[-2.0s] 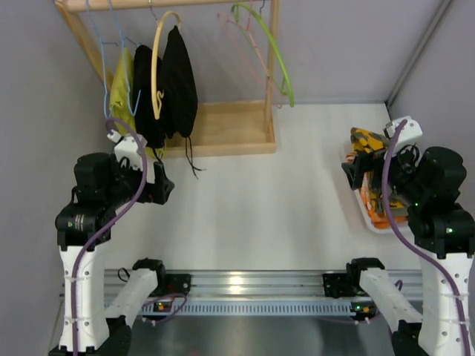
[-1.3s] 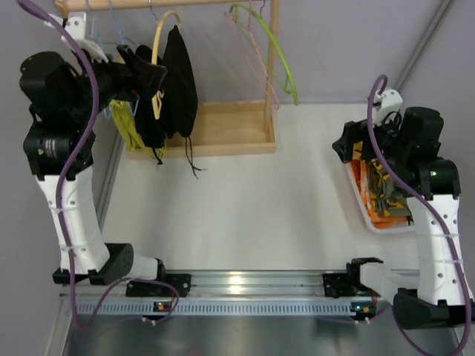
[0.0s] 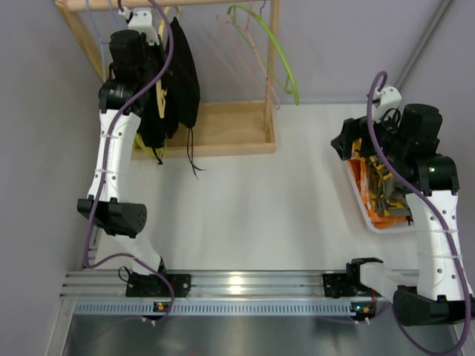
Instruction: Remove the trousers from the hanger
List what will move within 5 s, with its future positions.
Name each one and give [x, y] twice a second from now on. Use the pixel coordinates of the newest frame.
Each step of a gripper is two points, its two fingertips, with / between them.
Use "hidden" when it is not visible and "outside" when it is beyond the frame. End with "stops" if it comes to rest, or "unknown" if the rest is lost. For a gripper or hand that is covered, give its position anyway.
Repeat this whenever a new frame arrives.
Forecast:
black drawstring trousers: [182, 79] [186, 78] [204, 80] [182, 99] [202, 135] [192, 142] [199, 139] [197, 139] [194, 139] [194, 139] [200, 136]
pale yellow hanger: [165, 56] [175, 56] [180, 59] [165, 84] [181, 115] [180, 121] [183, 118] stops
robot's left gripper: [162, 58]/[166, 58] [173, 57]/[177, 58] [175, 59]/[179, 59] [157, 88]/[161, 88] [177, 117]/[180, 117] [185, 119]/[188, 118] [186, 116]/[189, 115] stops
robot's right gripper: [333, 142]/[361, 134] [330, 138]/[357, 131] [326, 132]/[353, 123] [300, 131]/[324, 116] [236, 160]/[256, 135] [196, 179]/[212, 152] [182, 167]/[199, 139] [192, 159]/[205, 138] [187, 153]/[204, 130] [183, 154]/[197, 132] [195, 133]/[196, 133]

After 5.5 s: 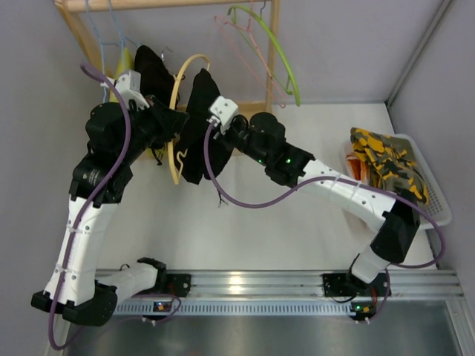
black drawstring trousers: [206, 132] [213, 138] [207, 141] [205, 143] [207, 144] [214, 141] [219, 133] [211, 134] [202, 138] stops
pale yellow hanger: [183, 114] [190, 117] [189, 119] [189, 119] [189, 121] [193, 127] [193, 121] [192, 115] [189, 116] stops
robot's left gripper: [182, 115]/[185, 115] [184, 120]/[187, 119] [189, 119]/[192, 119] [189, 118]/[192, 118] [189, 118]/[192, 118] [192, 129]/[195, 129] [194, 122]/[197, 122] [196, 115]/[199, 114] stops
robot's right gripper: [211, 122]/[211, 122] [224, 123]/[225, 123] [218, 143]/[218, 143] [205, 156]/[207, 149] [210, 143]/[210, 143] [220, 119]/[220, 119] [232, 108]/[232, 108] [218, 126]/[220, 123] [195, 155]/[203, 138] [192, 141]/[202, 128] [195, 128]/[195, 128]

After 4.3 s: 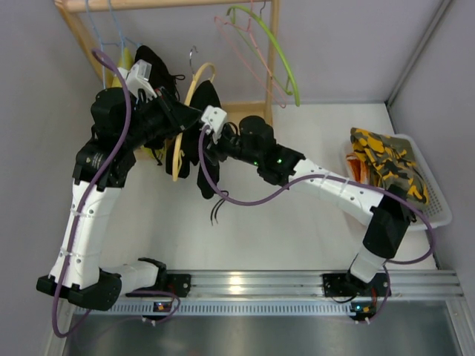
black drawstring trousers: [199, 139] [200, 137] [203, 138] [213, 137] [233, 125] [315, 92] [417, 131] [446, 149] [432, 113] [415, 116] [404, 146]
pale yellow hanger: [189, 116] [187, 116] [186, 118] [188, 125] [189, 143] [190, 157] [191, 161] stops
robot's left gripper: [198, 113]/[201, 113] [198, 113]/[200, 112] [197, 111]/[200, 111] [197, 125]/[200, 124] [199, 138]/[201, 137] [200, 152]/[202, 151] [201, 156]/[203, 156] stops
robot's right gripper: [195, 148]/[203, 134] [191, 139]/[200, 127] [196, 125]/[196, 125] [212, 113]/[212, 113] [229, 100]/[229, 100] [311, 44]/[311, 44] outside outside [465, 47]/[465, 47] [450, 68]/[451, 68] [437, 151]/[437, 151]

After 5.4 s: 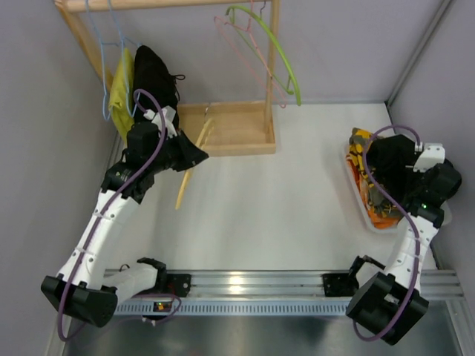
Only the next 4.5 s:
black drawstring trousers: [397, 165] [393, 176] [396, 178] stops
pale yellow hanger: [194, 159] [191, 155] [188, 124] [190, 81] [201, 62] [215, 58] [228, 60] [235, 59] stops
robot's left gripper: [204, 156]/[206, 155] [201, 153]/[203, 153] [197, 128]/[199, 128] [200, 67]/[203, 66] [212, 54]/[214, 54] [226, 53]/[228, 53] [234, 54]/[239, 53] [213, 62]/[235, 62] [182, 101]/[211, 108] [173, 164]/[199, 174]
robot's right gripper: [417, 181]/[419, 181] [387, 189]/[418, 188] [387, 174]/[420, 169] [391, 148]/[425, 145] [388, 148]/[421, 146] [385, 150]/[416, 149] [383, 151]/[415, 151] [382, 152]/[413, 152] [374, 150]/[402, 149] [334, 158]/[358, 151]

